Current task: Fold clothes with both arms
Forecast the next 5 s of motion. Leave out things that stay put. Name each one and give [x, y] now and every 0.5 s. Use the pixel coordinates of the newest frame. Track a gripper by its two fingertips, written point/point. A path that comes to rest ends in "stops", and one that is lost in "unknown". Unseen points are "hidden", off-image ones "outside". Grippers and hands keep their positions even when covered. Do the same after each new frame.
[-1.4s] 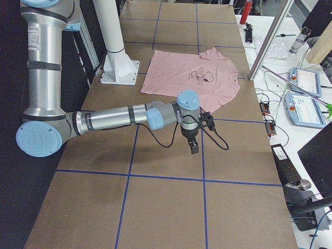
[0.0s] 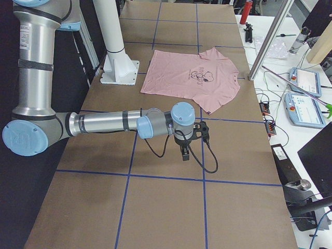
robot's right gripper: [182, 140]/[185, 157] [185, 139]/[189, 156] [198, 129]/[202, 144] [209, 109]/[210, 121] [210, 105]/[208, 114] [212, 108]/[209, 116] [213, 109]/[210, 116] [212, 111]/[211, 114] [212, 103]/[212, 103] [216, 91]/[216, 91] [217, 86]/[216, 87]

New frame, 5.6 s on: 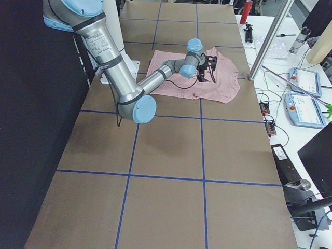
robot's left gripper: outside/[190, 0] [201, 12]/[198, 15] [209, 35]/[208, 39] [215, 45]/[214, 49] [215, 48]/[214, 51] [215, 50]/[215, 50] [213, 57]/[213, 57] [217, 62]/[217, 62] [207, 58]/[207, 59] [186, 48]/[186, 47] [176, 45]/[177, 45]
robot's right gripper: [206, 70]/[204, 82] [191, 74]/[188, 87] [188, 78]/[185, 91] [188, 79]/[184, 92] [188, 79]/[184, 91] [188, 79]/[185, 91] [188, 79]/[185, 91] [187, 79]/[184, 91] [176, 74]/[173, 86] [156, 75]/[151, 85] [146, 87]/[140, 95]

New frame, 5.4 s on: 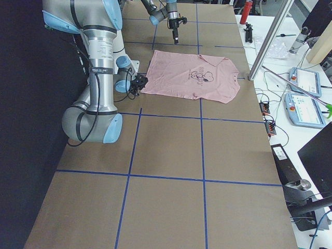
robot's left gripper: [176, 45]/[177, 45] [176, 45]/[177, 45] [176, 45]/[177, 44] [176, 45]/[177, 44] [174, 45]/[175, 44] [162, 45]/[165, 47] [157, 48]/[160, 51] [157, 49]/[159, 52] [157, 50]/[159, 52] [156, 51]/[157, 53] [156, 52]/[156, 52]
robot's right gripper: [144, 88]/[139, 95] [144, 88]/[139, 94] [144, 89]/[139, 95] [142, 92]/[141, 92] [143, 89]/[143, 89] stops

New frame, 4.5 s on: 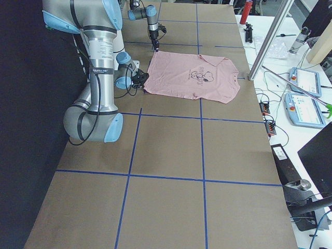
pink T-shirt: [191, 77] [191, 77] [191, 77] [185, 75] [188, 75] [192, 75] [199, 74] [203, 74] stops
robot's left gripper: [156, 51]/[157, 53] [156, 52]/[156, 52] [153, 51]/[153, 51] [142, 48]/[142, 48] [148, 45]/[148, 45] [175, 48]/[176, 48] [197, 42]/[197, 42] [205, 41]/[205, 42] [213, 45]/[213, 45] [213, 47]/[214, 47] [211, 44]/[215, 46]
robot's right gripper: [144, 87]/[144, 87] [144, 87]/[144, 87] [143, 87]/[143, 87] [140, 90]/[140, 90] [151, 84]/[151, 84] [183, 79]/[183, 80] [212, 80]/[212, 80] [224, 78]/[224, 78] [230, 82]/[230, 82] [228, 86]/[227, 86] [227, 80]/[223, 87]

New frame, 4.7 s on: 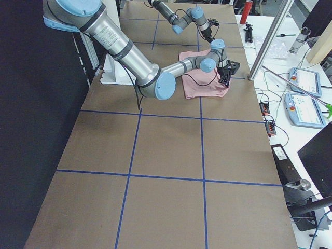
pink T-shirt: [204, 74] [204, 74] [204, 75] [204, 75] [204, 75] [204, 75] [204, 75] [204, 75] [204, 75] [200, 76] [184, 81]
robot's left gripper: [213, 47]/[214, 48] [209, 42]/[214, 44] [204, 40]/[207, 41] [203, 39]/[207, 39] [203, 39]/[207, 39] [202, 37]/[207, 37] [202, 38]/[207, 37] [202, 37]/[207, 37] [202, 37]/[207, 36] [202, 37]/[207, 36] [199, 38]/[204, 38]
robot's right gripper: [227, 86]/[226, 88] [223, 78]/[218, 87] [196, 80]/[190, 90] [189, 89]/[182, 97] [191, 92]/[187, 98] [192, 93]/[188, 98] [192, 92]/[187, 98] [191, 93]/[186, 99] [189, 95]/[188, 97] [183, 90]/[183, 90] [150, 81]/[150, 81]

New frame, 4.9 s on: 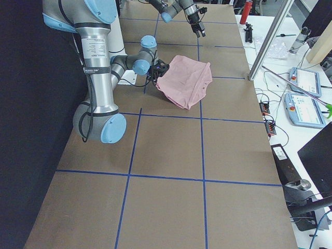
pink T-shirt: [185, 81] [172, 84] [159, 88] [159, 88] [159, 88] [159, 88] [159, 88] [159, 88] [160, 87] [166, 84] [172, 81]
robot's left gripper: [199, 38]/[204, 38] [194, 42]/[199, 41] [176, 50]/[180, 52] [162, 55]/[165, 59] [163, 57]/[166, 62] [165, 59]/[167, 63] [165, 60]/[167, 64] [166, 60]/[168, 64] [168, 61]/[169, 62] [172, 60]/[172, 60] [187, 55]/[187, 55]
robot's right gripper: [155, 82]/[155, 82] [123, 80]/[121, 82] [134, 74]/[125, 81] [155, 60]/[147, 69] [158, 59]/[149, 68] [158, 60]/[150, 69] stops

